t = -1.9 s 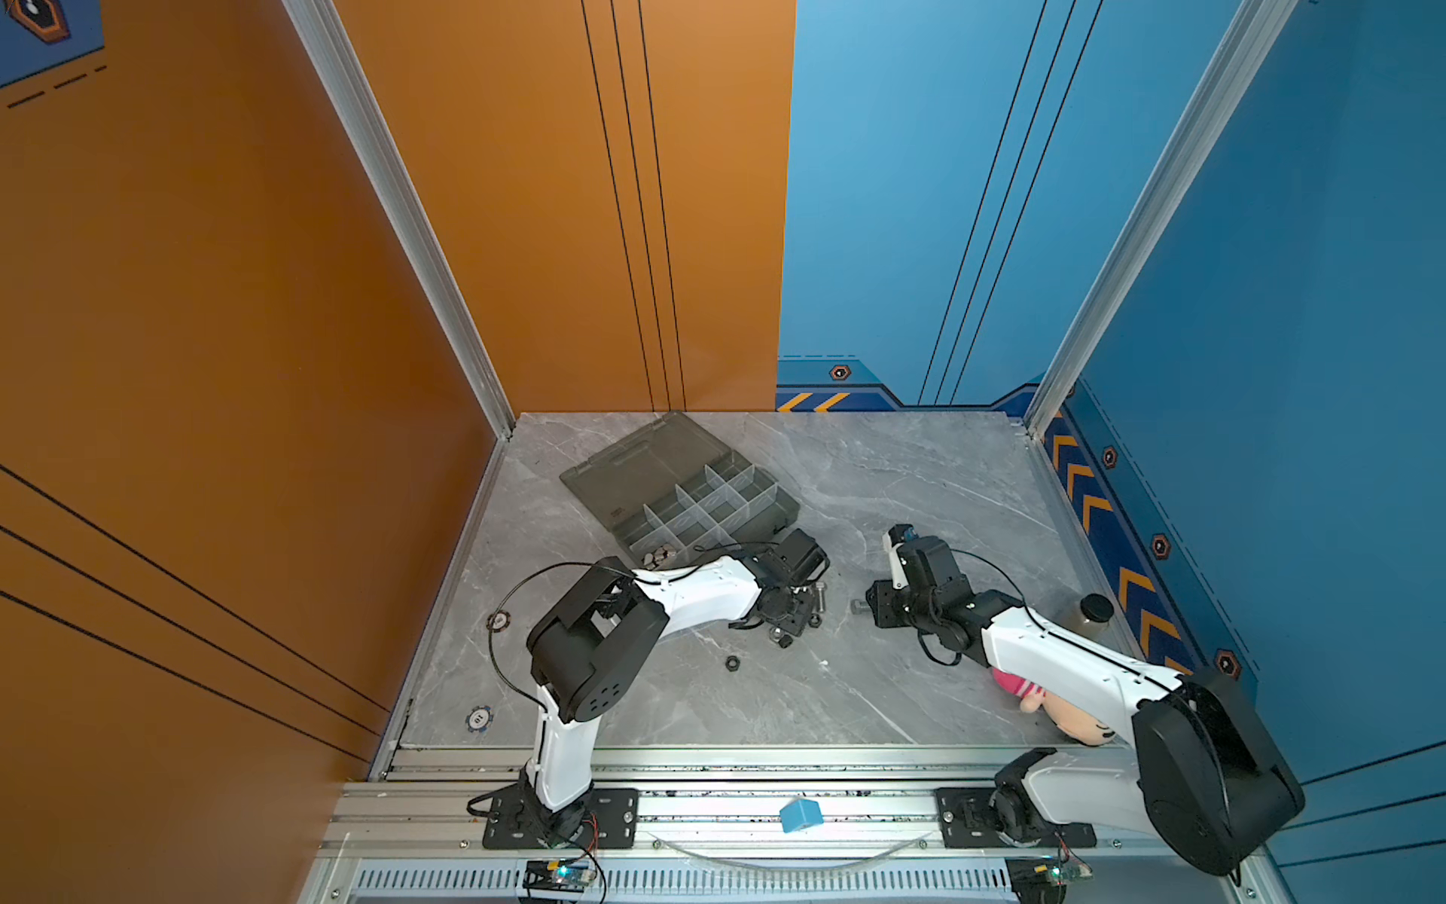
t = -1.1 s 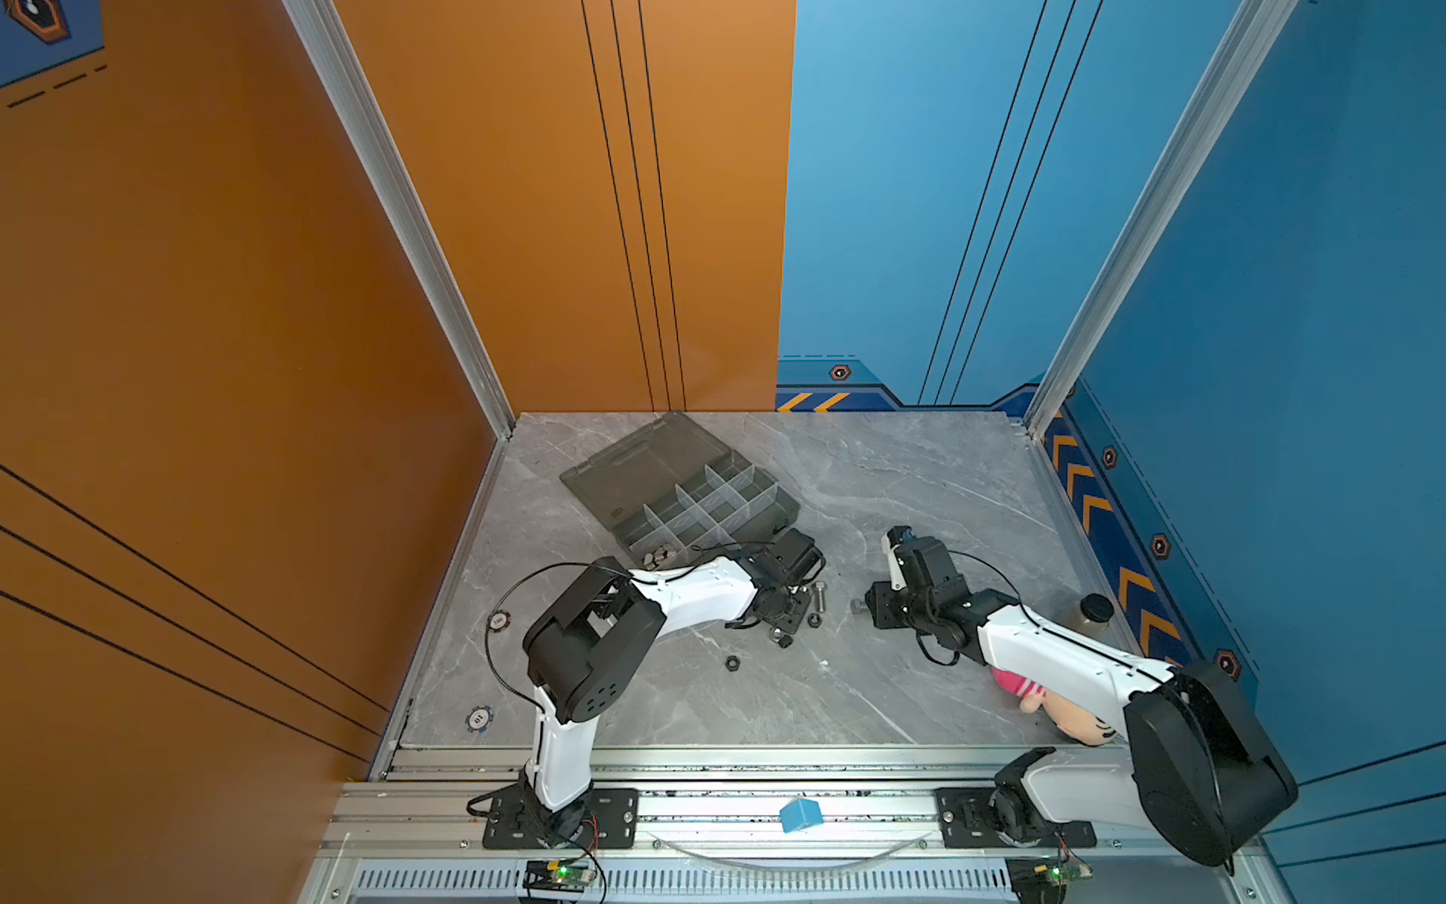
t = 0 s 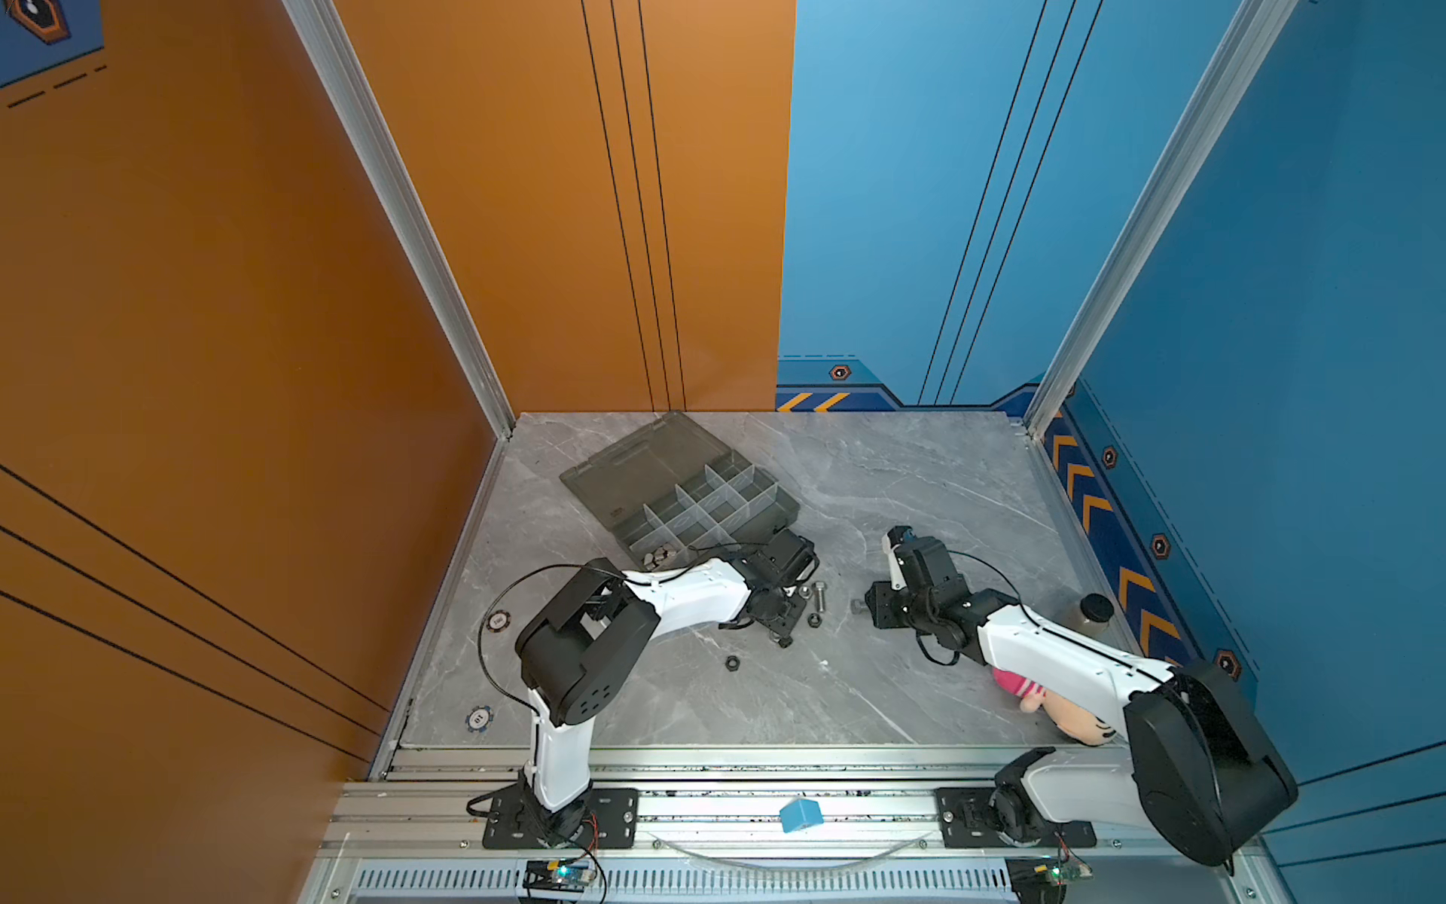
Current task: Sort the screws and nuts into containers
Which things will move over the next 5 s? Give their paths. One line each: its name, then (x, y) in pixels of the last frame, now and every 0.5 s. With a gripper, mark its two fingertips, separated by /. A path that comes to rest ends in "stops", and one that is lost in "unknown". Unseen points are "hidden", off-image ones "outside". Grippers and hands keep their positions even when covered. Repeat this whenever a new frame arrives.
robot's left gripper: (776, 607)/(790, 616) (778, 609)/(787, 614) (767, 587)/(777, 592) (697, 549)/(707, 550) (662, 544)/(672, 543) (652, 546)/(662, 546) (651, 537)/(660, 536) (650, 537)/(662, 536) (647, 539)/(667, 538) (642, 546)/(683, 540) (631, 576)/(682, 562)
robot's right gripper: (867, 598)/(885, 598) (867, 598)/(885, 598) (867, 595)/(885, 595) (854, 593)/(871, 592) (841, 596)/(858, 594) (823, 598)/(839, 594) (821, 600)/(838, 596) (821, 601)/(838, 596) (816, 599)/(834, 594) (784, 576)/(800, 565) (753, 587)/(766, 572)

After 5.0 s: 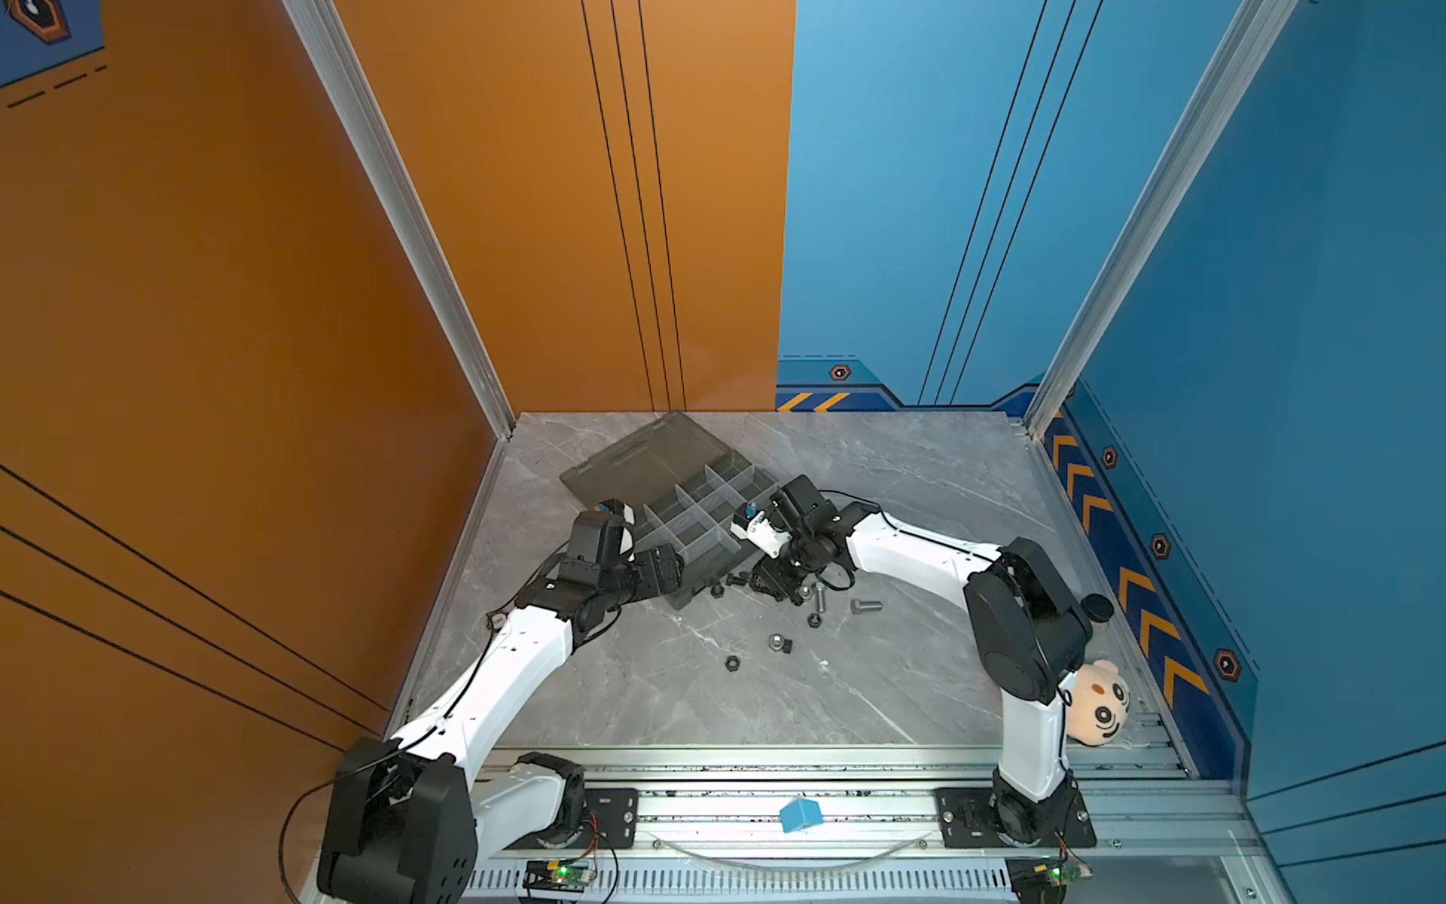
robot's left gripper: (631, 576)/(682, 562) (629, 585)/(679, 571) (630, 586)/(680, 572) (630, 587)/(681, 573) (630, 587)/(681, 573) (630, 587)/(680, 572) (630, 587)/(680, 572) (630, 586)/(679, 570) (624, 594)/(671, 575) (615, 597)/(660, 575) (610, 596)/(654, 573)
robot's right gripper: (753, 587)/(766, 572) (754, 595)/(766, 580) (755, 597)/(767, 583) (752, 599)/(763, 586) (757, 602)/(765, 592) (759, 602)/(765, 595) (764, 601)/(765, 600) (766, 593)/(767, 592) (739, 551)/(740, 550) (671, 522)/(672, 520) (660, 540)/(661, 539)

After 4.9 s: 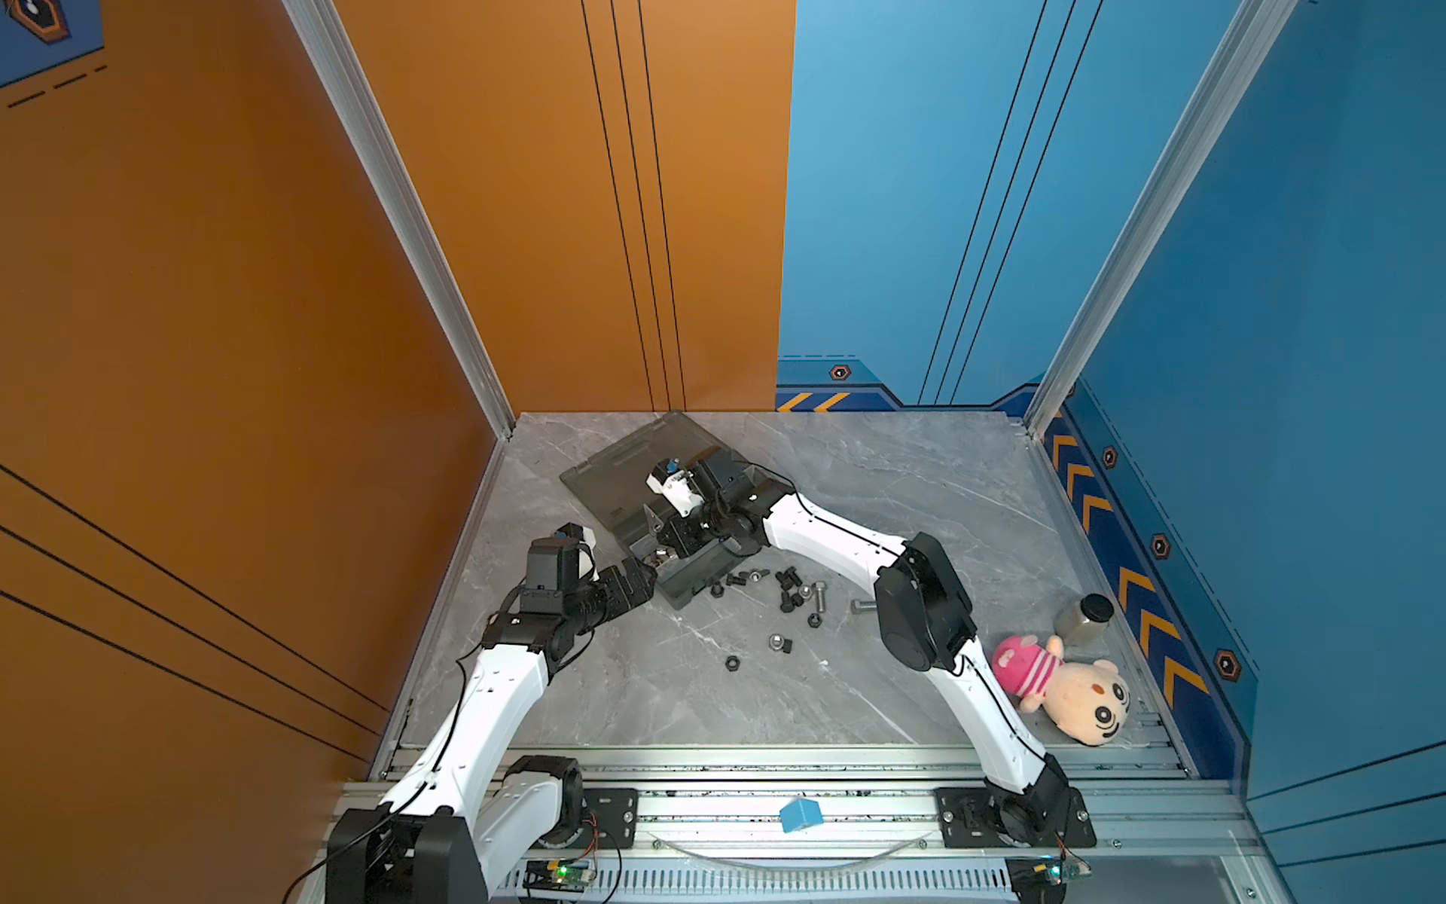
robot's left gripper: (610, 597)/(654, 573) (610, 596)/(654, 572) (610, 596)/(654, 572) (618, 600)/(662, 578) (637, 607)/(684, 590) (649, 609)/(698, 594) (655, 608)/(705, 592) (660, 613)/(710, 598) (664, 609)/(714, 595) stops
robot's right gripper: (660, 539)/(661, 538) (662, 547)/(665, 545) (666, 552)/(674, 547) (715, 533)/(727, 526) (777, 557)/(793, 550) (814, 570)/(831, 565) (820, 584)/(838, 579) (820, 587)/(838, 583) (807, 584)/(825, 580) (773, 564)/(790, 551) (764, 565)/(781, 552)

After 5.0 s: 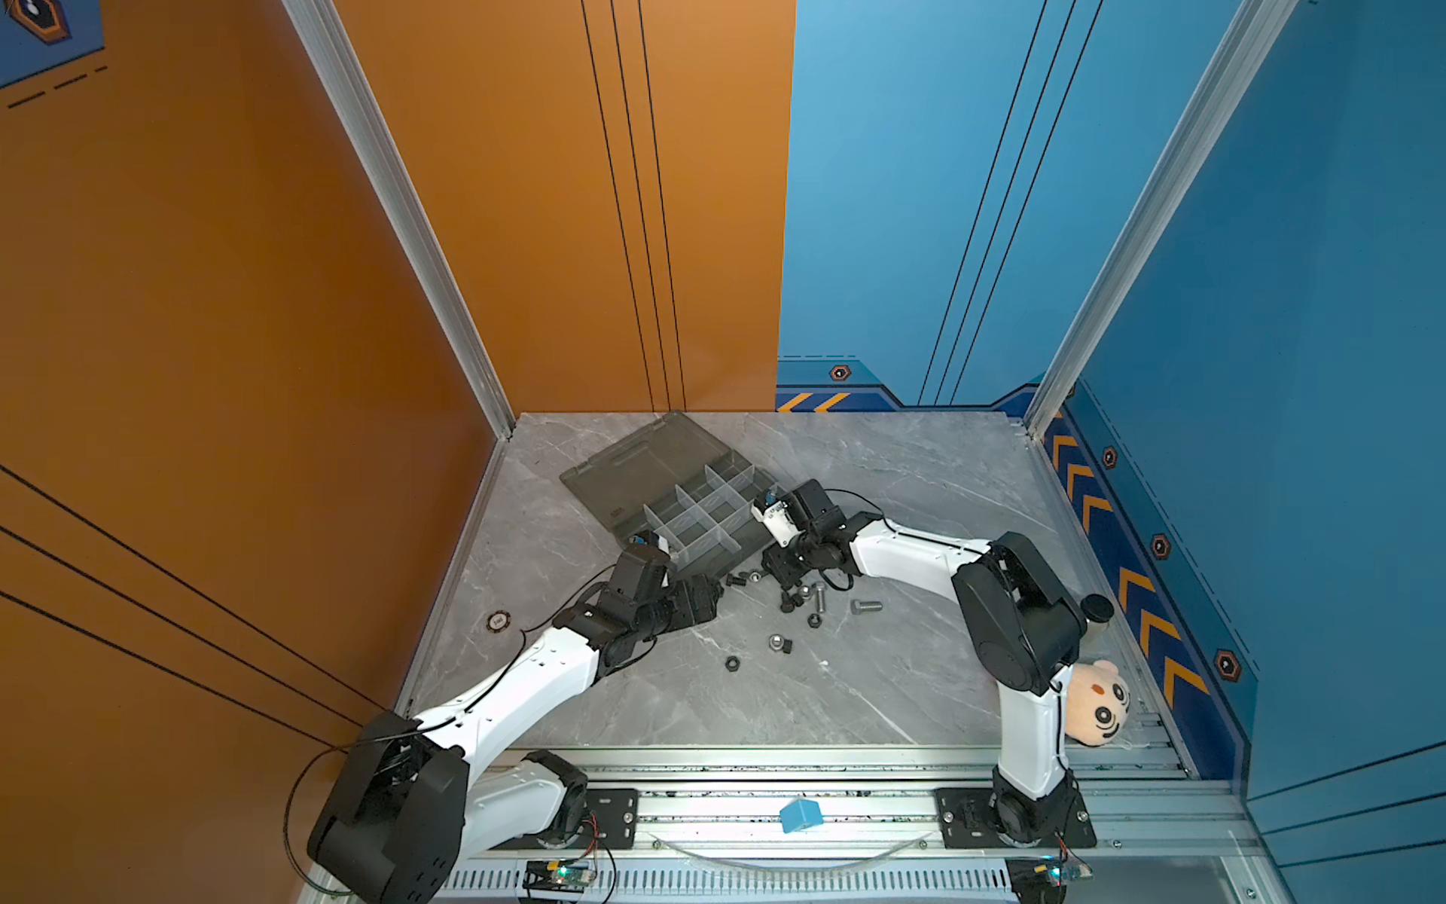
robot's right gripper: (764, 566)/(781, 553) (761, 560)/(779, 548) (754, 568)/(772, 555) (759, 584)/(776, 569) (754, 575)/(774, 565) (734, 593)/(754, 583) (735, 603)/(755, 592) (732, 603)/(750, 591) (739, 593)/(755, 583) (749, 584)/(764, 575) (754, 581)/(761, 577)

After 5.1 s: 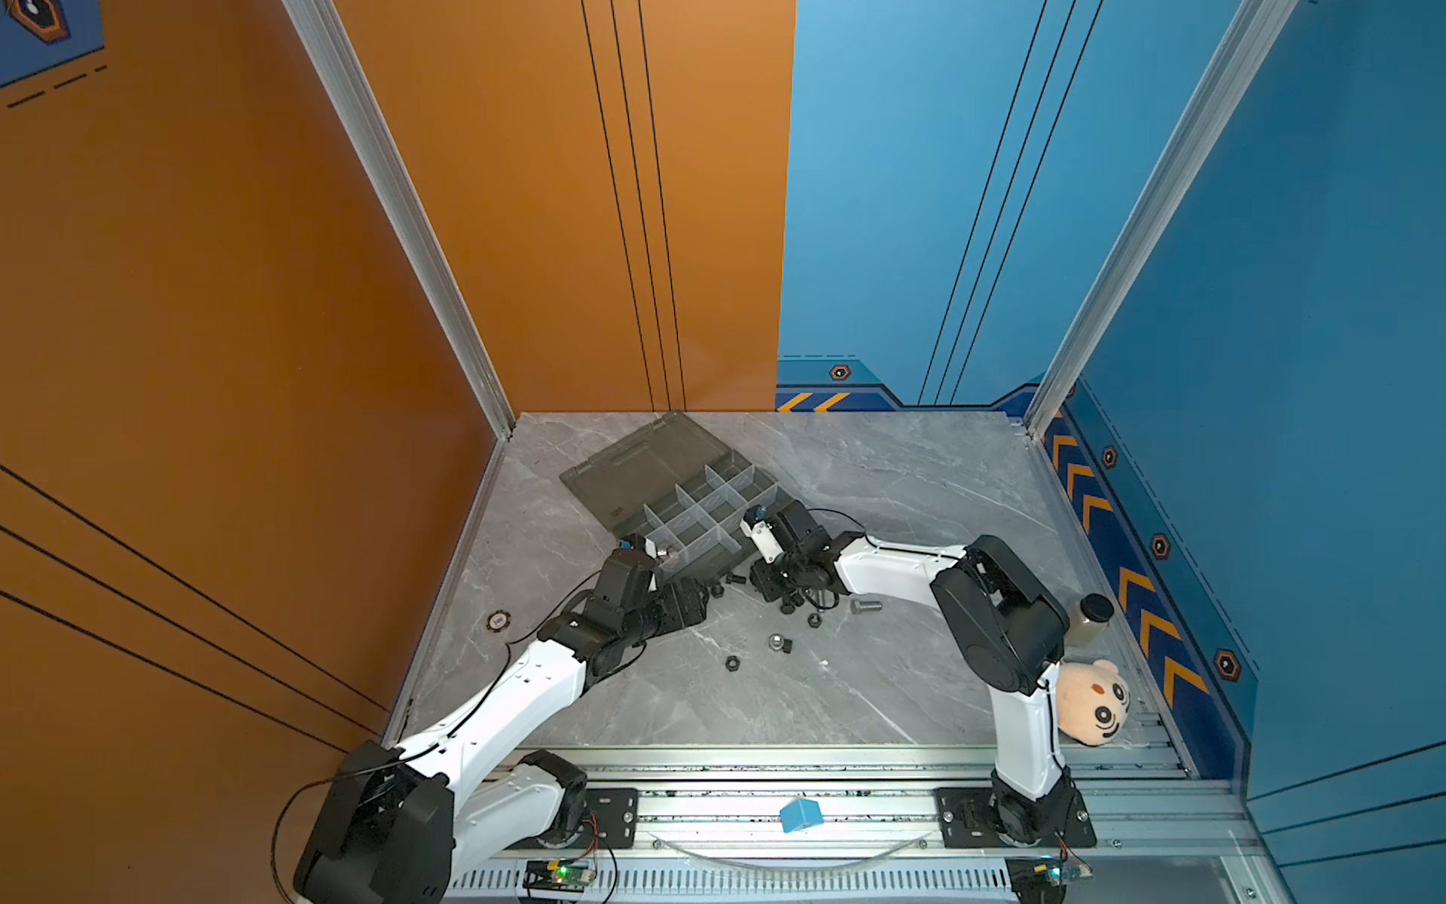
robot's left gripper: (658, 608)/(706, 593) (652, 605)/(699, 588) (642, 606)/(686, 585) (633, 607)/(674, 584) (628, 606)/(669, 581) (628, 606)/(668, 581) (627, 608)/(668, 583) (640, 625)/(686, 606) (686, 629)/(738, 628) (719, 648)/(755, 653) (722, 658)/(752, 663)
robot's right gripper: (754, 581)/(759, 577) (764, 583)/(769, 580) (738, 539)/(743, 536) (665, 532)/(670, 528) (656, 539)/(661, 536) (657, 542)/(664, 537) (657, 543)/(668, 537) (707, 529)/(720, 522) (777, 557)/(793, 551) (808, 571)/(825, 567) (814, 579)/(830, 575)

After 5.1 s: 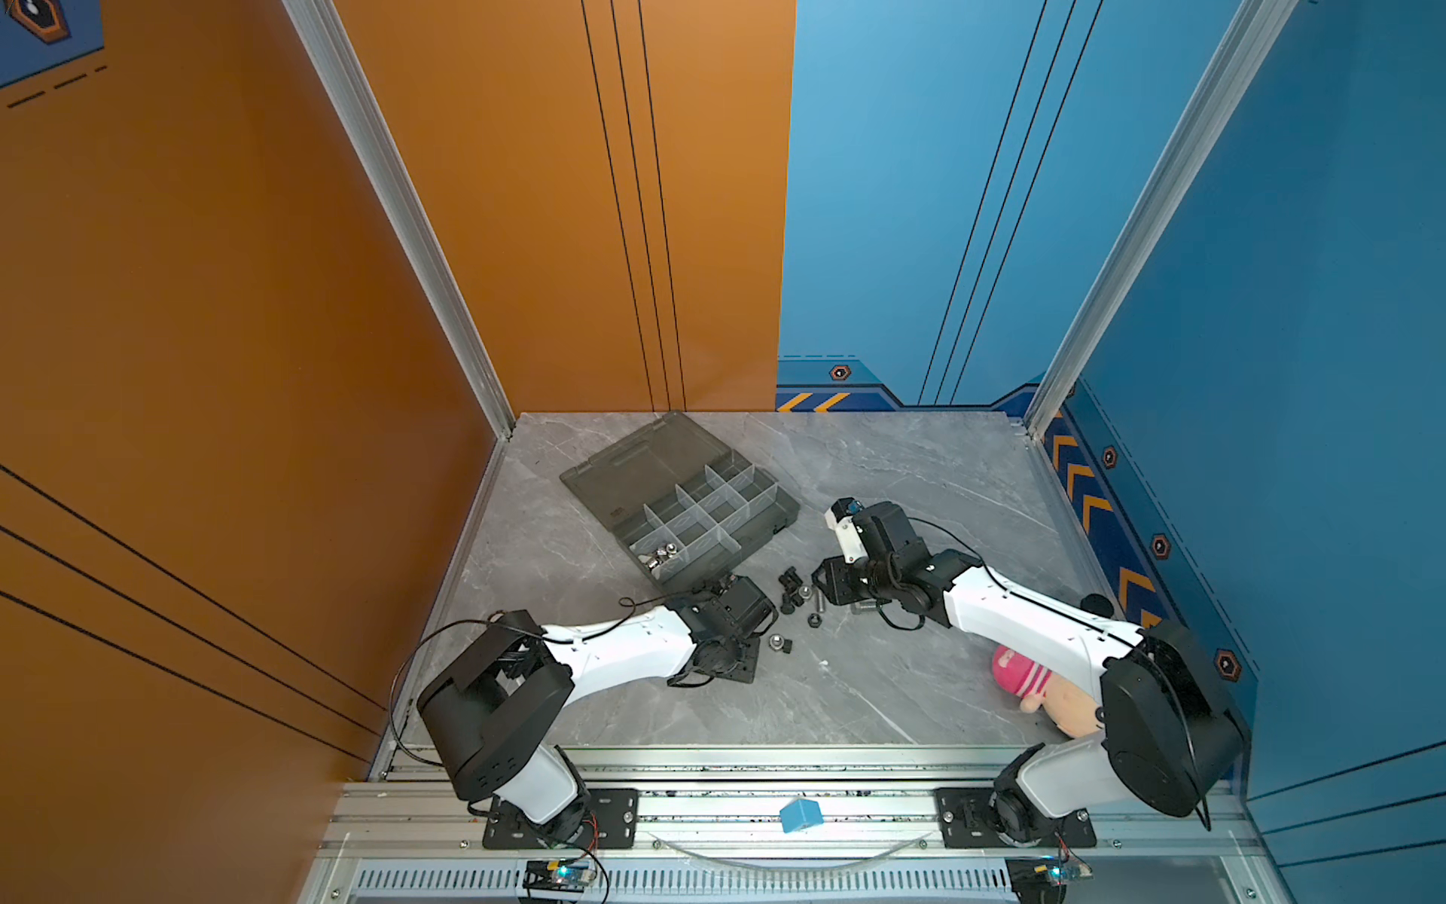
robot's left gripper: (722, 658)/(751, 664) (725, 658)/(742, 662) (729, 658)/(740, 660) (737, 643)/(748, 645) (728, 589)/(740, 590) (702, 511)/(713, 511) (692, 508)/(703, 507) (691, 512)/(702, 511) (691, 512)/(702, 511) (683, 513)/(710, 510) (679, 541)/(715, 536)
robot's right gripper: (814, 579)/(830, 575) (814, 579)/(831, 575) (811, 585)/(829, 580) (817, 598)/(836, 593) (817, 599)/(836, 594) (815, 603)/(834, 599) (813, 603)/(831, 599) (812, 604)/(831, 600) (812, 604)/(831, 600) (809, 606)/(830, 601) (798, 625)/(820, 621)

